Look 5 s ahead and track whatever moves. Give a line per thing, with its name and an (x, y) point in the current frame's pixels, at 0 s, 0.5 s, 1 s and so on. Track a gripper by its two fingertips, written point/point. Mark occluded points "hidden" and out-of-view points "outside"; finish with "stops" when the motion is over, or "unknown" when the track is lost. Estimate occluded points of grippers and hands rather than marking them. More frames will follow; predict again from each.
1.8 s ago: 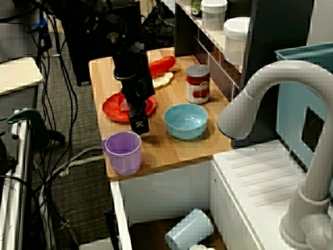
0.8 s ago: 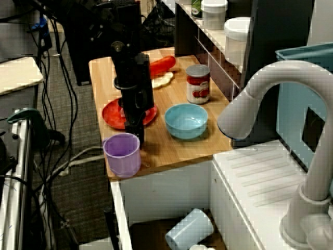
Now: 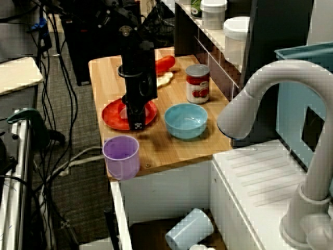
red plate: (130, 114) (130, 114) (130, 114) (131, 112) (131, 106) (131, 102) (131, 99) stops
white and red toy food wedge: (134, 110) (134, 110) (134, 110) (135, 108) (136, 103) (136, 98) (135, 95) (133, 91) (130, 87) stops
black robot gripper: (137, 130)/(136, 127) (137, 134)/(135, 131) (136, 138)/(135, 135) (136, 139)/(135, 136) (136, 133)/(135, 130) (137, 122)/(136, 120) (138, 109)/(137, 106) (137, 100)/(136, 98) (136, 95)/(135, 93) (145, 97)/(144, 95) (158, 102)/(157, 100)

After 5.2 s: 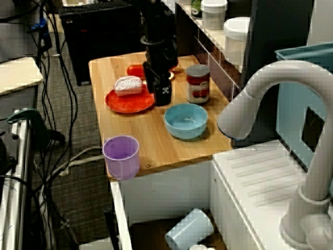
turquoise bowl: (186, 121) (186, 121) (186, 121) (186, 121) (186, 121) (186, 123) (188, 130) (190, 140) (193, 147) (192, 165) (190, 191)
black robot gripper: (164, 105)/(162, 103) (171, 93)/(169, 91) (172, 82)/(171, 80) (173, 90)/(172, 88) (177, 103)/(176, 100) (182, 108)/(180, 105) (178, 116)/(177, 114) (178, 126)/(177, 123) (178, 134)/(176, 132) (172, 139)/(171, 136) (169, 138)/(168, 136)

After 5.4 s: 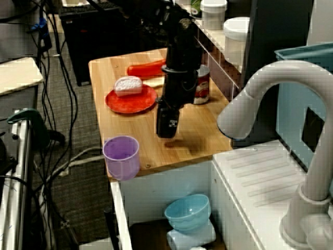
white and red toy food wedge: (129, 86) (129, 86) (129, 86) (129, 86) (129, 86) (129, 86) (129, 86) (130, 85) (137, 84) stops
black robot gripper: (167, 138)/(165, 135) (154, 122)/(153, 119) (142, 105)/(140, 103) (151, 111)/(149, 109) (161, 110)/(159, 108) (168, 102)/(166, 100) (174, 102)/(172, 100) (177, 112)/(175, 110) (173, 108)/(171, 106) (179, 96)/(177, 94) (186, 86)/(184, 84)

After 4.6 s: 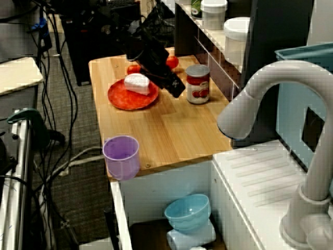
red and white can: (198, 84) (198, 84) (199, 84) (201, 83) (202, 82) (202, 81) (203, 81) (203, 80) (204, 80) (206, 79) (209, 78)
black robot gripper: (181, 94)/(178, 92) (187, 87)/(185, 85) (193, 88)/(190, 86) (197, 89)/(195, 87) (199, 90)/(197, 88) (201, 91)/(199, 89) (205, 90)/(203, 88) (206, 90)/(204, 88) (208, 89)/(206, 87) (210, 89)/(208, 87) (212, 91)/(210, 89)

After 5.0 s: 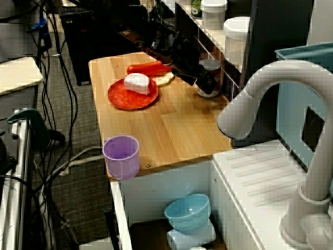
black robot gripper: (212, 91)/(210, 89) (210, 90)/(208, 88) (204, 90)/(202, 87) (199, 87)/(197, 84) (197, 85)/(195, 83) (189, 83)/(187, 80) (181, 80)/(179, 78) (170, 84)/(168, 81) (158, 82)/(156, 80) (141, 82)/(140, 80) (138, 85)/(137, 82)

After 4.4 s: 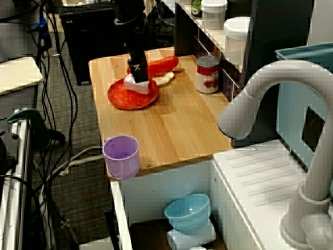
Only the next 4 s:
white and red toy food wedge: (137, 84) (137, 84) (136, 84) (136, 83) (139, 89) (140, 93) stops
black robot gripper: (142, 82)/(141, 79) (139, 84)/(137, 82) (135, 87)/(134, 84) (133, 87)/(132, 85) (136, 82)/(135, 79) (137, 78)/(136, 75) (134, 85)/(133, 83) (133, 91)/(132, 88) (134, 92)/(133, 90)

